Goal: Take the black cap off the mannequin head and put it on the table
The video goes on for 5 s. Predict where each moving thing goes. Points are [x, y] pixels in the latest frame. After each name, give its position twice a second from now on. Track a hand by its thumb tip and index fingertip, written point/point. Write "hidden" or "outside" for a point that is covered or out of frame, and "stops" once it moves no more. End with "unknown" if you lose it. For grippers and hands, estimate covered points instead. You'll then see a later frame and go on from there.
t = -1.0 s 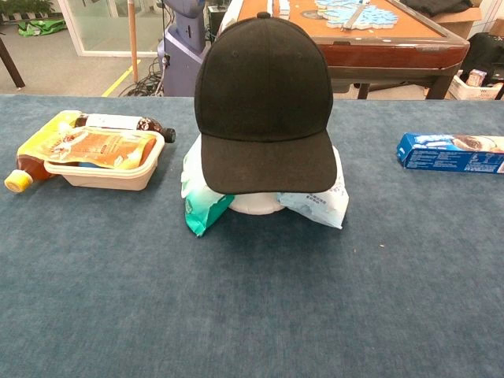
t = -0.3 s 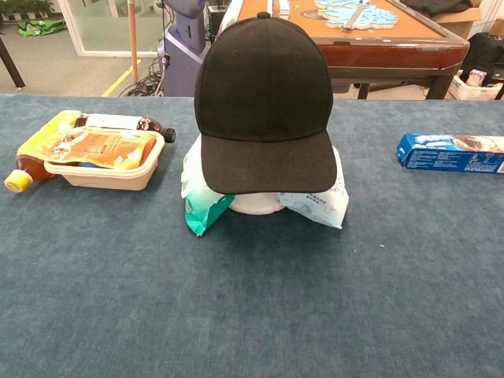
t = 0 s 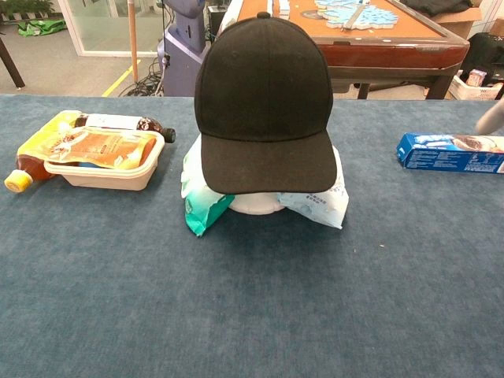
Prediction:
black baseball cap: [265, 106] [265, 106] [265, 106] [264, 105] [264, 100] [265, 92] [264, 80] [265, 76] [265, 69] [263, 59] [262, 52]
right robot hand: [502, 206]/[478, 132] [382, 212]/[361, 149] [325, 213]/[304, 155] [293, 203]/[277, 146] [282, 181]/[269, 121] [277, 159]/[267, 99] [272, 132]/[273, 78] [280, 119]/[291, 80] [286, 102]/[306, 90] [288, 68]/[319, 65] [284, 32]/[315, 28]

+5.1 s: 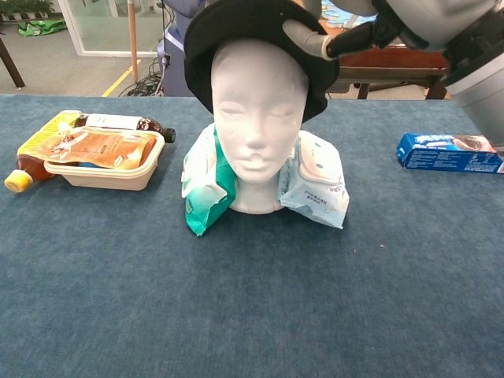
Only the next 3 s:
black baseball cap: [261, 51] [266, 23] [299, 4] [368, 39] [426, 102] [416, 156] [410, 166]
right robot hand: [283, 25]/[314, 20] [291, 0]/[319, 0] outside outside [461, 163]/[465, 128] [464, 203]/[439, 150] [496, 171]/[474, 108]

